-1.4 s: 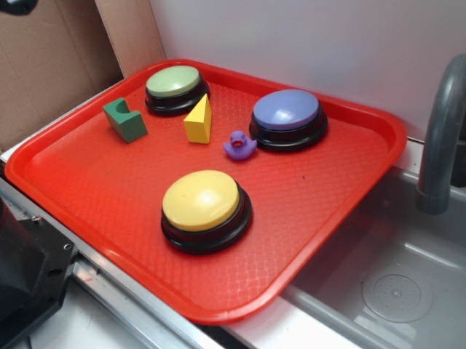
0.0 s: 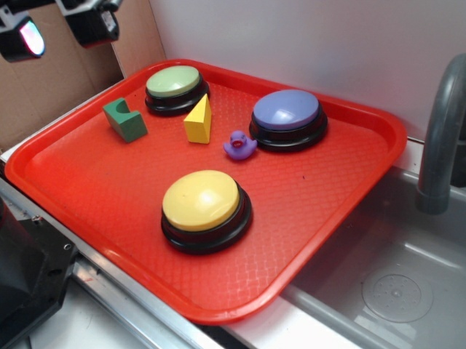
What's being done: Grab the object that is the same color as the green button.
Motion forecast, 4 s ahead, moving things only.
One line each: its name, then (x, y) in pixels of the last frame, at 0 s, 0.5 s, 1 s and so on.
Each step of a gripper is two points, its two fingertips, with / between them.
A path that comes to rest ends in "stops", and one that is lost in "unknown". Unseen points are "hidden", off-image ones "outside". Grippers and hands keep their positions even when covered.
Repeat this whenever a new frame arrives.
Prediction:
green arch block: (125, 120) (125, 120) (125, 120) (125, 120) (125, 120) (126, 119) (122, 116) (110, 100) (103, 89)
robot's right gripper: (42, 58)/(100, 45) (68, 94)/(124, 76) (94, 121)/(144, 100) (105, 139)/(152, 120) (110, 147)/(156, 128) (121, 142)/(156, 127) (121, 137)/(155, 124) (115, 113)/(153, 104) (91, 106)/(124, 108)

